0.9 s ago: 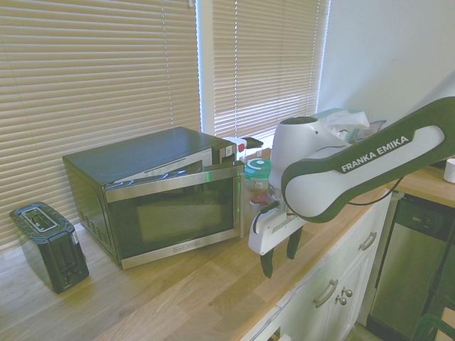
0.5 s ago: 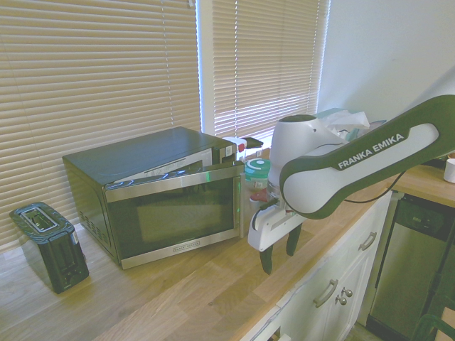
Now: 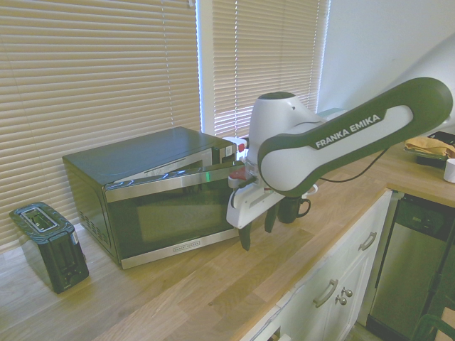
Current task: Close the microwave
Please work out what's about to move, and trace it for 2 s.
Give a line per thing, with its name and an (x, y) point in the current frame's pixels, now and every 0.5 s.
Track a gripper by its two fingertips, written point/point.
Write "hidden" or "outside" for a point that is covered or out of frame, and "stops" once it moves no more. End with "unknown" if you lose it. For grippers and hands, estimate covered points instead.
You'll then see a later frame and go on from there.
black and silver microwave door: (178, 214) (176, 212) (170, 209) (166, 207) (166, 207)
gripper: (267, 229)/(247, 244) (239, 210)/(219, 224) (226, 186)/(207, 197) (221, 180)/(202, 191) (224, 187)/(205, 199)

